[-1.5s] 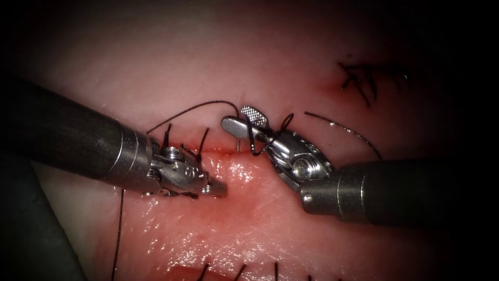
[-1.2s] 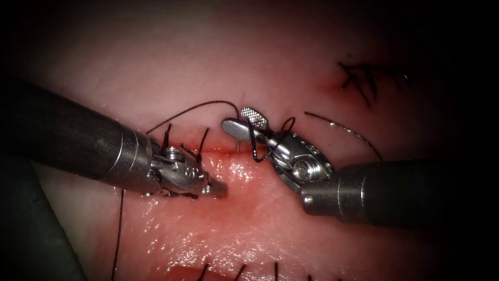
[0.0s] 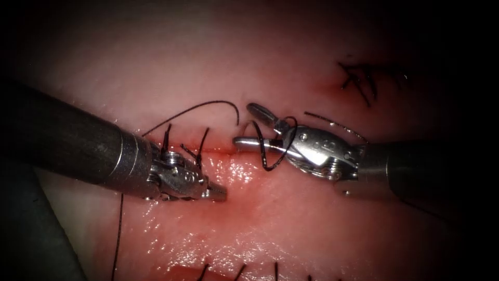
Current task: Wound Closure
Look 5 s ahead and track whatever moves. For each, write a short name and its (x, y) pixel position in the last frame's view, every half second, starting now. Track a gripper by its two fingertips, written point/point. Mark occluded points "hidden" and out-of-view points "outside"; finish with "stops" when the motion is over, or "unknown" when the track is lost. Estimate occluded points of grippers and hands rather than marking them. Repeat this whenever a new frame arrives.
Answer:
curved suture needle: (240, 146) (240, 146) (241, 146) (242, 141) (242, 146) (240, 152) (241, 146) (242, 139) (243, 136) (241, 142) (234, 150)
black suture thread: (201, 140) (201, 140) (202, 139) (203, 136) (202, 137) (201, 138) (201, 135) (201, 131) (201, 129) (200, 132) (197, 134)
left gripper: (226, 192)/(225, 198) (225, 192)/(224, 198) (226, 193)/(224, 199) (227, 194)/(225, 200) (226, 195)/(224, 201) (225, 197)/(223, 202) (226, 201)/(225, 206) (228, 205)/(226, 210) (229, 208)/(227, 214) (228, 213)/(227, 218) (227, 216)/(225, 222)
right gripper: (234, 141)/(249, 105) (236, 140)/(248, 100) (238, 140)/(249, 101) (246, 112)/(252, 94) (241, 121)/(247, 103) (235, 130)/(239, 117) (234, 118)/(237, 107) (232, 106)/(235, 97) (230, 98)/(233, 92) (224, 108)/(226, 104) (216, 124)/(218, 121)

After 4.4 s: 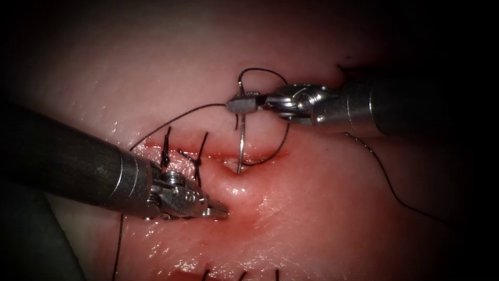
curved suture needle: (242, 140) (235, 148) (228, 159) (230, 160) (234, 151) (235, 146) (235, 145) (238, 146) (240, 150) (237, 169) (235, 188)
right gripper: (226, 105)/(228, 102) (216, 116)/(218, 113) (217, 153)/(219, 150) (220, 166)/(222, 163) (213, 151)/(225, 140) (221, 130)/(233, 111) (217, 108)/(226, 85) (218, 107)/(226, 91) (219, 111)/(225, 101) (216, 135)/(221, 128) (214, 159)/(217, 155)

